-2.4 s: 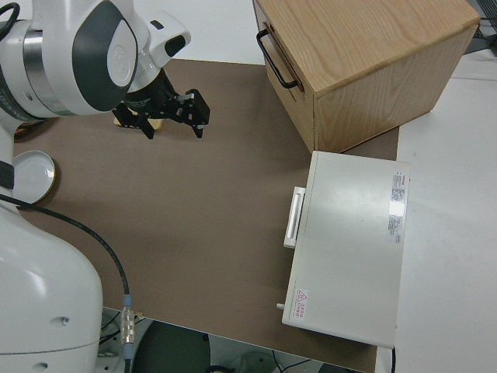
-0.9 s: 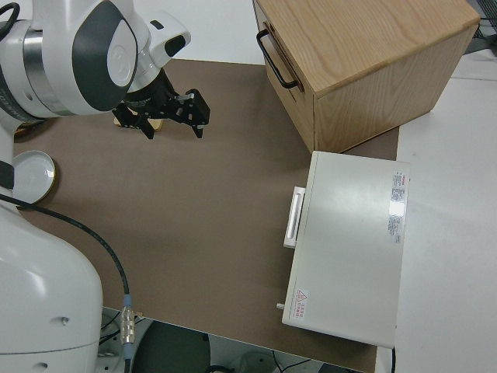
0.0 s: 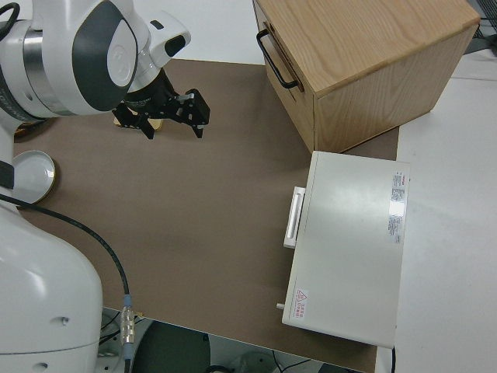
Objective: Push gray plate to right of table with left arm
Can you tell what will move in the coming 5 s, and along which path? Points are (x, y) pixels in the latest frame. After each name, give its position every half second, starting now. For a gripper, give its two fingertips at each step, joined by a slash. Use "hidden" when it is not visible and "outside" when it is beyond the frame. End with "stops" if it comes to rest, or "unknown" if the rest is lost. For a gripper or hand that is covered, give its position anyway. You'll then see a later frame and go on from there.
gray plate: (30, 179) (30, 179) (30, 179) (30, 179) (29, 180) (27, 181) (28, 180) (40, 180) (58, 181) (77, 184) (96, 189)
left gripper: outside outside outside outside outside (5, 185)/(5, 188) (6, 184)/(6, 187) (18, 184)/(18, 187) (36, 186)/(35, 189) (54, 190)/(53, 193) (73, 196)/(72, 199)

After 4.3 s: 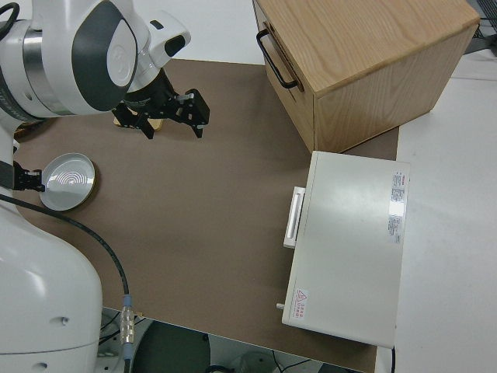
gray plate: (68, 182) (87, 186) (107, 191) (122, 195) (129, 197) (136, 199) stops
left gripper: (45, 187)/(44, 190) (64, 193)/(63, 197) (83, 200)/(82, 203) (98, 205)/(97, 208) (104, 207)/(103, 211) (111, 210)/(110, 214) (111, 207)/(100, 213) (109, 200)/(83, 211) (74, 183)/(45, 196) (25, 162)/(0, 176) outside

